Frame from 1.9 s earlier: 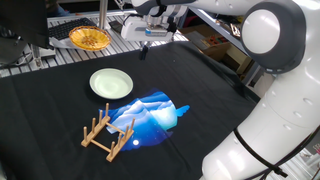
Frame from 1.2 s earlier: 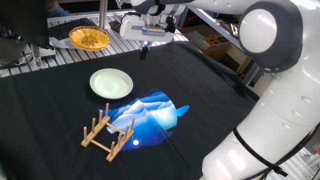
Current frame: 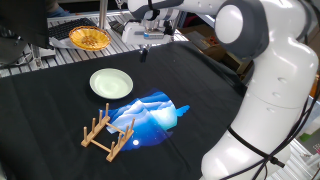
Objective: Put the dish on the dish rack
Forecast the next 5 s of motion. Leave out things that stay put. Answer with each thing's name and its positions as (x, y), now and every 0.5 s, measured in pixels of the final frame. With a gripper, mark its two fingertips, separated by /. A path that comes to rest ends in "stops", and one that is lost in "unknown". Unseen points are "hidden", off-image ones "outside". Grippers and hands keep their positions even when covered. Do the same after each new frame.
gripper: (142, 62)/(142, 62) (140, 65)/(140, 65) (137, 68)/(137, 68) (137, 72)/(137, 72) (136, 76)/(136, 76) (135, 78)/(135, 78) (134, 79)/(134, 79) (134, 80)/(134, 80) (134, 80)/(134, 80) (134, 80)/(134, 80) (140, 81)/(126, 80)

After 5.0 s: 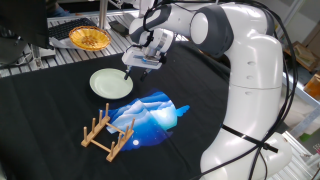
pale green plate: (111, 84) (111, 84) (111, 84) (111, 84) (111, 84) (111, 84) (111, 84) (110, 84) (107, 83) (106, 81) (106, 77)
gripper: (140, 81)/(126, 80) (138, 84)/(124, 82) (134, 86)/(120, 82) (133, 86)/(119, 81) (132, 85)/(119, 81) (131, 85)/(118, 80) (131, 85)/(118, 80) (131, 85)/(118, 80) (131, 85)/(118, 80) (131, 85)/(118, 80) (125, 81)/(125, 81)

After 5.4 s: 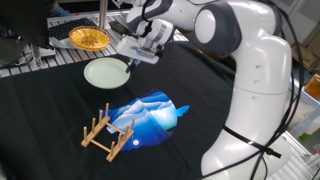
pale green plate: (107, 73) (112, 70) (118, 68) (123, 67) (122, 67) (123, 70) (126, 73) (128, 75) (130, 78) (128, 76) (126, 73)
gripper: (127, 74)/(127, 74) (133, 66)/(133, 66) (139, 62)/(139, 62) (143, 59)/(143, 59) (144, 59)/(144, 59) (143, 59)/(143, 59) (145, 60)/(145, 60) (148, 61)/(148, 61) (149, 61)/(149, 62) (147, 61)/(147, 61) (145, 59)/(144, 59)

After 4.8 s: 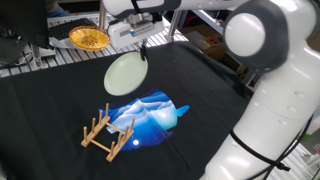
pale green plate: (126, 73) (125, 72) (121, 76) (118, 81) (114, 86) (115, 87) (115, 87) stops
gripper: (146, 60)/(146, 60) (143, 60)/(143, 60) (140, 65)/(140, 65) (135, 73)/(135, 73) (134, 78)/(133, 78) (133, 81)/(133, 81) (133, 82)/(133, 82) (133, 81)/(133, 81) (133, 81)/(133, 81) (133, 81)/(133, 81) (140, 79)/(126, 83)

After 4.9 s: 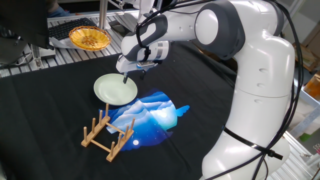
gripper: (137, 80)/(128, 82) (138, 79)/(122, 83) (132, 81)/(115, 85) (127, 82)/(109, 87) (125, 83)/(107, 87) (126, 83)/(107, 87) (125, 82)/(107, 88) (125, 82)/(108, 89) (122, 84)/(104, 90) (114, 86)/(96, 92) (112, 87)/(94, 93)

